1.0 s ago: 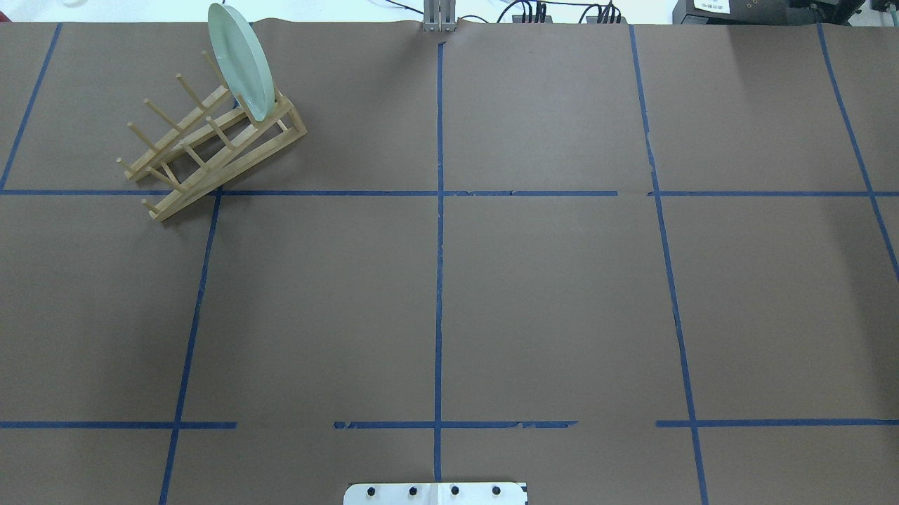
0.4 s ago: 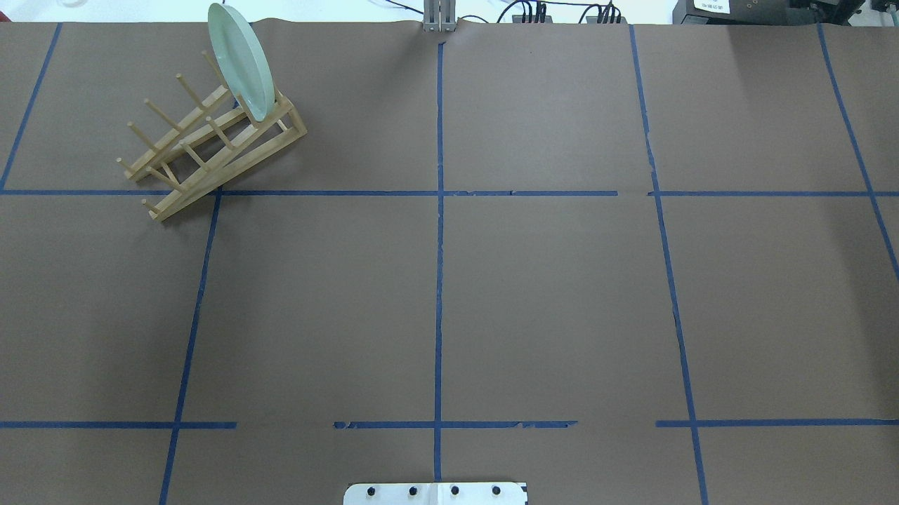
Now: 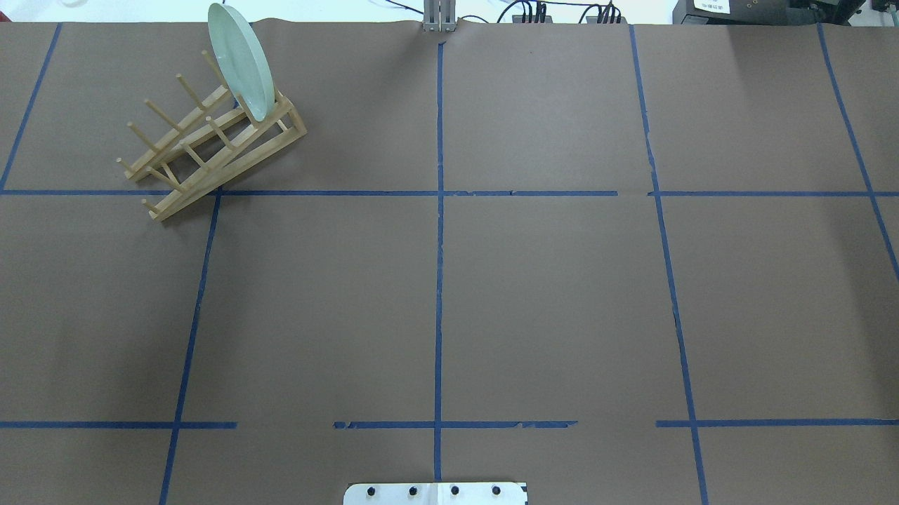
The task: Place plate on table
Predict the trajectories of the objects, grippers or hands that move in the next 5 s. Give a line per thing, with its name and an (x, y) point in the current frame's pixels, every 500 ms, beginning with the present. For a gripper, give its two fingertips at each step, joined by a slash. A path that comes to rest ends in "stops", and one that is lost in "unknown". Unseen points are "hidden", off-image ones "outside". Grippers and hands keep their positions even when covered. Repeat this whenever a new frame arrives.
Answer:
pale green plate: (242, 62) (242, 62) (242, 62) (242, 62) (242, 62) (242, 62) (242, 62) (243, 51) (244, 35) (250, 32) (287, 149)
robot's left gripper: outside outside outside (87, 24)/outside (156, 28)/outside (200, 39)/outside (233, 47)/(243, 2) (245, 22)/(246, 15) outside outside (343, 137)/(344, 136)

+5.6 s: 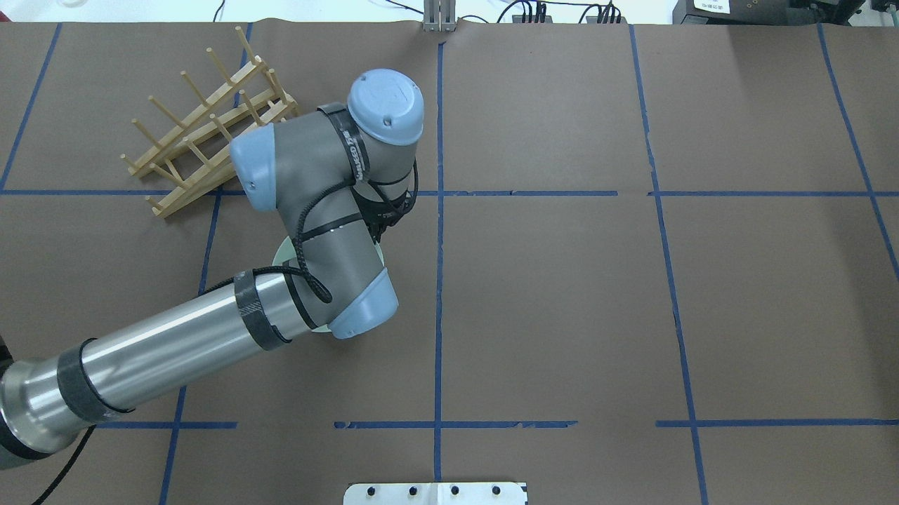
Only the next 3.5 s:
pale green plate: (329, 279) (326, 296) (322, 313) stops
robot's left gripper: (372, 241)/(373, 240) (362, 292)/(370, 288) (311, 227)/(357, 209) (187, 111)/(253, 107) outside/(11, 47) outside outside outside

